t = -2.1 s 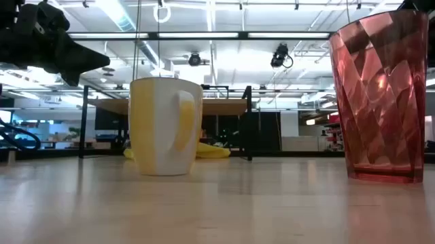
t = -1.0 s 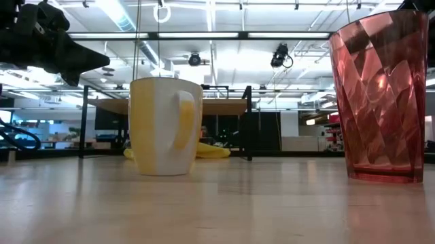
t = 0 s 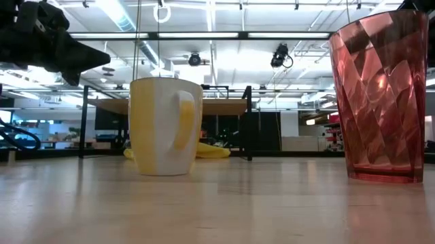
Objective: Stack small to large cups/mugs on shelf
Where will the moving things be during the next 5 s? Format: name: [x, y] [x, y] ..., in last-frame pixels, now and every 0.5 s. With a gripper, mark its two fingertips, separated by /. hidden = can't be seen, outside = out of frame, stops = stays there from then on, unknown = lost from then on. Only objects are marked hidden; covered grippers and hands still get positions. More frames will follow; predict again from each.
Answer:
robot's left gripper: [111, 60]/[110, 58] [111, 58]/[110, 55] [104, 32]/[103, 29] outside outside [79, 29]/[79, 29] [28, 28]/[28, 28] outside outside outside outside
robot's right gripper: [350, 42]/[350, 43] [350, 38]/[350, 39] [352, 18]/[351, 19] [354, 7]/[353, 8] [353, 10]/[353, 11] [361, 1]/[361, 2] [354, 18]/[352, 21] [354, 20]/[350, 26] [354, 34]/[350, 39] [353, 40]/[349, 46] [353, 40]/[349, 46]

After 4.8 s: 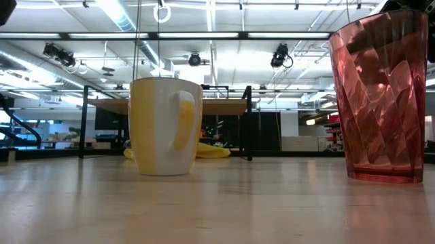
clear glass mug: hidden hidden hidden hidden hidden [3, 115] [10, 126] [24, 129] [77, 94] [131, 59] [136, 68]
robot's left gripper: outside outside outside outside outside outside outside [8, 110]/[8, 110] [52, 73]/[52, 73] [127, 37]/[127, 37] [126, 56]/[126, 56]

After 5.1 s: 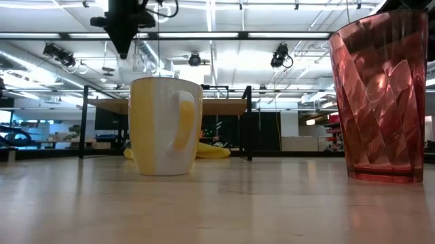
clear glass mug: [135, 73] [131, 78] [134, 82] [135, 83] [135, 83] stops
robot's left gripper: [124, 59]/[124, 59] [119, 65]/[119, 65] [123, 70]/[123, 70] [124, 76]/[125, 76] [125, 76]/[128, 76] [120, 69]/[124, 70] [119, 55]/[122, 56] [106, 56]/[108, 57] [106, 71]/[108, 71] [119, 79]/[121, 79] [124, 77]/[125, 77]
robot's right gripper: [348, 40]/[345, 44] [347, 41]/[344, 46] [341, 47]/[339, 51] [342, 48]/[339, 52] [342, 48]/[339, 52] [327, 21]/[325, 25] [271, 10]/[271, 11] [210, 37]/[210, 37] [190, 59]/[190, 59] [184, 63]/[184, 63] [188, 65]/[188, 65]

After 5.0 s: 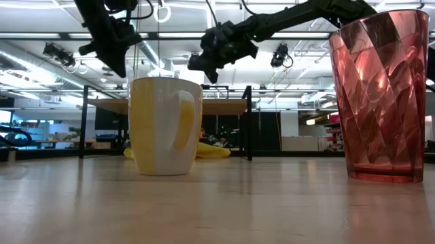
robot's left gripper: [124, 77]/[125, 77] [119, 78]/[119, 78] [127, 82]/[127, 82] [130, 87]/[131, 87] [129, 88]/[130, 88] [128, 83]/[129, 83] [124, 69]/[124, 69] [126, 69]/[127, 69] [132, 65]/[133, 65] [127, 63]/[128, 63] [128, 56]/[128, 55]
robot's right gripper: [188, 65]/[188, 65] [175, 59]/[175, 59] [170, 64]/[170, 64] [174, 70]/[174, 70] [175, 72]/[175, 72] [178, 75]/[178, 75] [168, 61]/[168, 61] [178, 67]/[178, 68] [194, 79]/[194, 79] [212, 18]/[212, 18] outside

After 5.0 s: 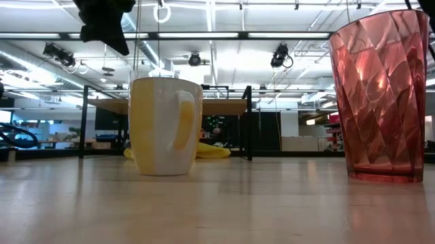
yellow and white mug: [165, 125] [165, 125] [165, 125] [166, 125] [169, 125] [171, 125] [171, 125] [171, 125] [173, 125] [173, 125] [179, 126]
robot's left gripper: [128, 56]/[128, 55] [132, 61]/[132, 60] [136, 82]/[137, 82] [130, 99]/[131, 98] [132, 112]/[132, 111] [146, 118]/[147, 117] [155, 117]/[156, 116] [162, 111]/[163, 110] [156, 109]/[157, 108] [146, 109]/[146, 108] [135, 101]/[135, 101]
robot's right gripper: outside [284, 4]/[284, 4] [301, 59]/[301, 60] [265, 26]/[264, 28] [240, 48]/[240, 48] [215, 76]/[215, 76] [192, 75]/[192, 75] [186, 84]/[186, 85] [189, 97]/[189, 98] [199, 109]/[199, 110] [215, 118]/[216, 118]

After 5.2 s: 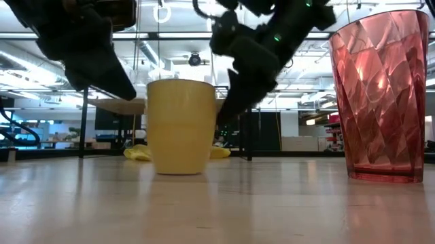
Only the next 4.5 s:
yellow and white mug: [181, 126] [180, 126] [180, 125] [180, 125] [180, 125] [180, 125] [178, 125] [177, 125] [191, 103] [201, 56]
robot's left gripper: [136, 97]/[136, 95] [138, 95]/[138, 94] [155, 36]/[155, 34] [151, 53]/[154, 49] [148, 96]/[155, 90] [160, 93]/[167, 86] [159, 104]/[167, 98] [167, 113]/[172, 110] [178, 104]/[179, 103] [186, 49]/[187, 49]
robot's right gripper: [217, 122]/[217, 122] [217, 115]/[217, 115] [240, 48]/[240, 50] [266, 30]/[266, 36] [268, 31]/[268, 38] [268, 31]/[268, 38] [268, 30]/[268, 37] [267, 30]/[267, 37] [267, 30]/[267, 37] [281, 38]/[280, 44]

